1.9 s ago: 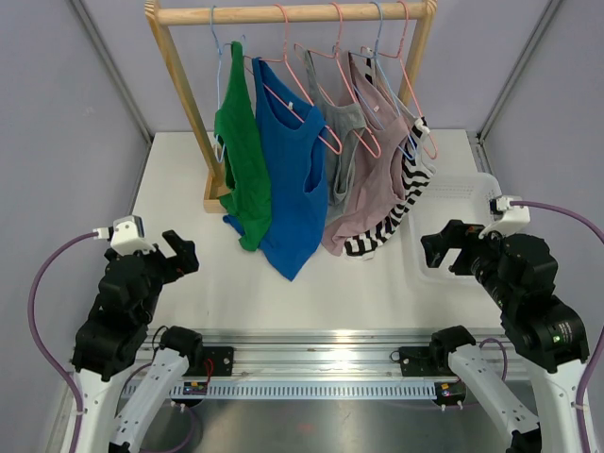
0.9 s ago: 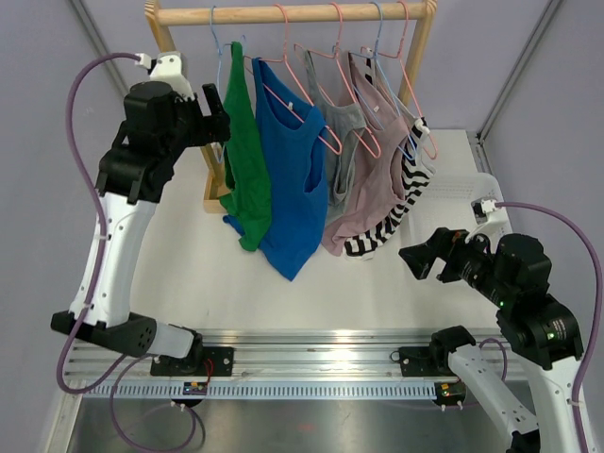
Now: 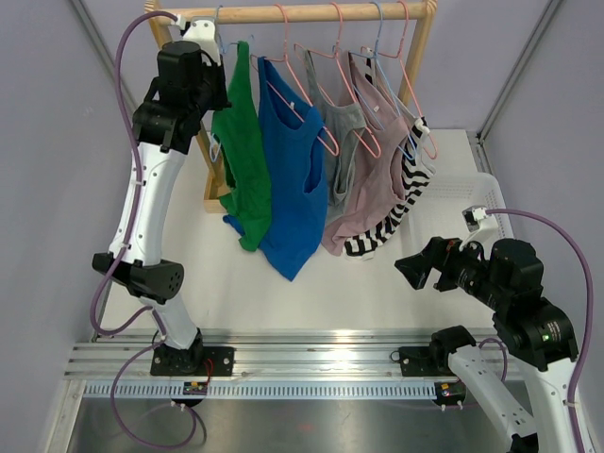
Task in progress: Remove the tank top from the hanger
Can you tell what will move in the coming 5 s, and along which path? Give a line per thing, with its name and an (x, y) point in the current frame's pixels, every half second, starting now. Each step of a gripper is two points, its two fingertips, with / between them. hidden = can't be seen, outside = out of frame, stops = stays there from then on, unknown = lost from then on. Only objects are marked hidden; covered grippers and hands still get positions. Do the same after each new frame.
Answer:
green tank top: (243, 160) (235, 159) (222, 202) (227, 243) (246, 265) (247, 269) (248, 269) (253, 265) (240, 270) (281, 295) (332, 319)
light blue hanger: (226, 83) (212, 83) (197, 158) (212, 229) (246, 270) (252, 275) (251, 274) (250, 272) (233, 223) (216, 146) (208, 160)
robot's left gripper: (222, 87)/(223, 87) (207, 79)/(207, 79) (181, 137)/(182, 137) (227, 255)/(228, 255) (255, 276)/(255, 276) (256, 275)/(256, 275) (254, 274)/(254, 274) (247, 281)/(247, 281) (227, 252)/(227, 252) (210, 158)/(210, 158) (218, 179)/(218, 179)
robot's right gripper: (397, 261)/(426, 258) (398, 262)/(427, 258) (390, 256)/(416, 250) (359, 247)/(372, 244) (300, 263)/(323, 261) (288, 245)/(308, 244) (299, 240)/(299, 240) (326, 231)/(326, 231) (318, 255)/(318, 255) (364, 271)/(364, 271) (334, 269)/(334, 269)

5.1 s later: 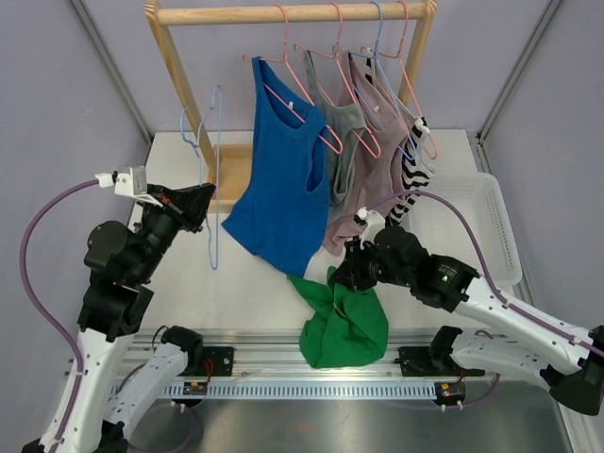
green tank top: (343, 324) (343, 325) (343, 325) (343, 325) (343, 325) (342, 320) (386, 272) (429, 234) (456, 247) (454, 246) (452, 243)
light blue hanger: (207, 170) (219, 140) (220, 97) (226, 80) (237, 81) (228, 83) (223, 82) (218, 82) (225, 82) stops
robot's left gripper: (213, 183)/(213, 183) (224, 143)/(225, 143) (220, 89)/(220, 88) (226, 85)/(229, 83) (187, 122)/(220, 109) (166, 204)/(201, 197) (170, 222)/(205, 220) (170, 202)/(206, 203) (176, 151)/(212, 152) (226, 143)/(264, 146) (258, 112)/(298, 108)
robot's right gripper: (331, 277)/(337, 275) (331, 275)/(359, 267) (333, 284)/(361, 275) (330, 293)/(356, 282) (327, 310)/(357, 298) (334, 310)/(336, 309) (399, 248)/(404, 248) (448, 222)/(453, 223) (467, 216)/(475, 219) (449, 197)/(484, 213) (417, 232)/(447, 244)

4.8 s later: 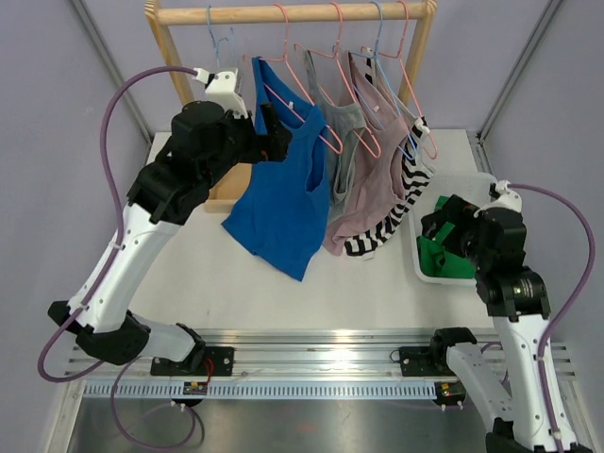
blue tank top: (284, 181) (281, 181) (279, 186) (273, 194) (269, 208) (274, 242) (273, 257) (273, 258) (277, 257) (277, 258) (290, 268)
pink hanger: (293, 87) (287, 85) (283, 84) (269, 95) (254, 150) (263, 236) (264, 268) (263, 270) (258, 267) (259, 222) (285, 146)
robot's left gripper: (250, 132)/(289, 133) (271, 94)/(309, 89) (288, 94)/(289, 94) (264, 86)/(265, 86) (255, 155)/(256, 155) (263, 257)/(263, 257) (261, 278)/(261, 278) (260, 281)/(260, 281) (254, 287)/(254, 287) (236, 264)/(236, 265) (272, 192)/(272, 193)
robot's right gripper: (424, 219)/(456, 233) (412, 244)/(440, 253) (406, 253)/(434, 259) (402, 254)/(428, 259) (388, 239)/(409, 237) (356, 235)/(370, 234) (307, 247)/(330, 247) (315, 236)/(315, 236) (339, 217)/(339, 217) (324, 245)/(324, 245) (340, 279)/(340, 279)

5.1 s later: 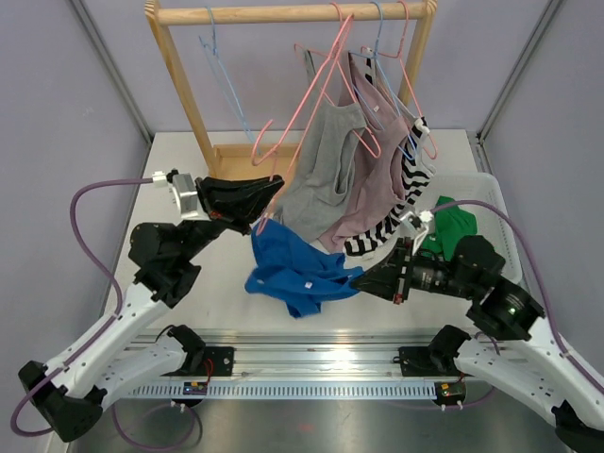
blue tank top: (297, 272) (328, 295) (328, 295) (327, 295) (327, 295) (327, 295) (327, 295) (327, 295) (327, 295) (328, 292) (331, 270)
pink hanger: (295, 124) (245, 104) (245, 123) (249, 91) (249, 81) (246, 83) (240, 83) stops
robot's left gripper: (280, 177)/(281, 178) (251, 148)/(251, 148) (250, 159)/(251, 159) (257, 89)/(258, 88) (255, 92)/(255, 92) (233, 107)/(265, 91) (232, 179)/(259, 176) (216, 207)/(244, 210) (190, 232)/(224, 237) (193, 242)/(228, 246) (190, 242)/(225, 245)
robot's right gripper: (350, 280)/(350, 280) (340, 277)/(342, 276) (327, 268)/(354, 263) (330, 264)/(358, 260) (335, 259)/(363, 253) (348, 217)/(382, 209) (347, 148)/(388, 141) (330, 160)/(368, 149) (321, 264)/(350, 250) (319, 298)/(336, 289) (334, 267)/(334, 267)

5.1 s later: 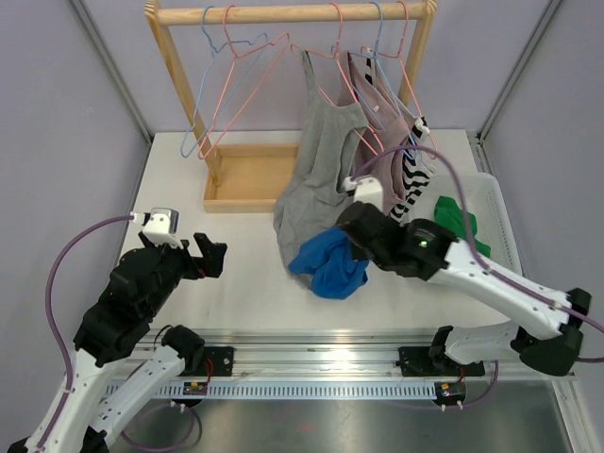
blue tank top: (332, 263) (425, 237) (444, 232) (450, 226) stops
gray tank top: (317, 177) (317, 177) (317, 177) (317, 177) (317, 177) (315, 179) (310, 183) (304, 185) (299, 195) (288, 217) (280, 254)
pink hanger: (341, 85) (341, 85) (341, 85) (341, 85) (341, 85) (338, 84) (328, 82) (306, 78) (290, 106) (268, 178) (255, 232)
robot's left gripper: (189, 241)/(225, 244) (193, 228)/(228, 231) (217, 192)/(250, 195) (257, 126)/(294, 125) (312, 90)/(349, 89) (328, 76)/(346, 76) (329, 77)/(329, 77) (306, 66)/(306, 66) (286, 97)/(287, 97) (257, 169)/(257, 169) (238, 236)/(238, 236)
robot's right gripper: (356, 240)/(356, 240) (452, 209)/(452, 209) (459, 192)/(486, 200) (459, 184)/(498, 199) (414, 206)/(448, 209) (391, 239)/(411, 224) (392, 243)/(410, 226) (391, 240)/(410, 225) (384, 223)/(403, 213) (358, 221)/(376, 215) (314, 229)/(330, 220)

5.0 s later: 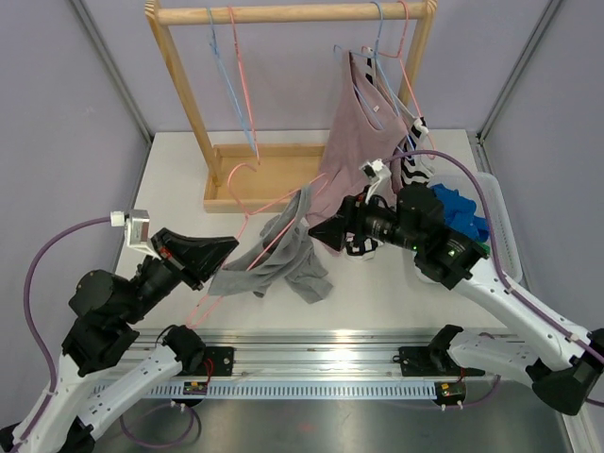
gray tank top: (279, 257) (279, 267) (279, 266) (283, 263) (281, 269) (283, 274) (298, 281) (304, 284) stops
pink hanger: (254, 236) (248, 260) (247, 266) (249, 260) (265, 215) (308, 130) (303, 130) (282, 135) (277, 85) stops
robot's left gripper: (237, 239)/(237, 239) (236, 256)/(236, 256) (235, 262)/(235, 262) (233, 266)/(233, 266) (238, 234)/(238, 234) (284, 159)/(284, 159) (282, 164)/(282, 164) (278, 136)/(278, 136) (274, 73)/(275, 73) (265, 89)/(284, 84) (254, 91)/(293, 88)
robot's right gripper: (310, 230)/(326, 221) (295, 214)/(302, 211) (312, 198)/(312, 198) (335, 191)/(335, 191) (325, 219)/(325, 219) (335, 263)/(335, 263) (337, 272)/(361, 263) (342, 271)/(369, 262) (345, 270)/(372, 260) (335, 270)/(363, 259) (315, 274)/(344, 260)

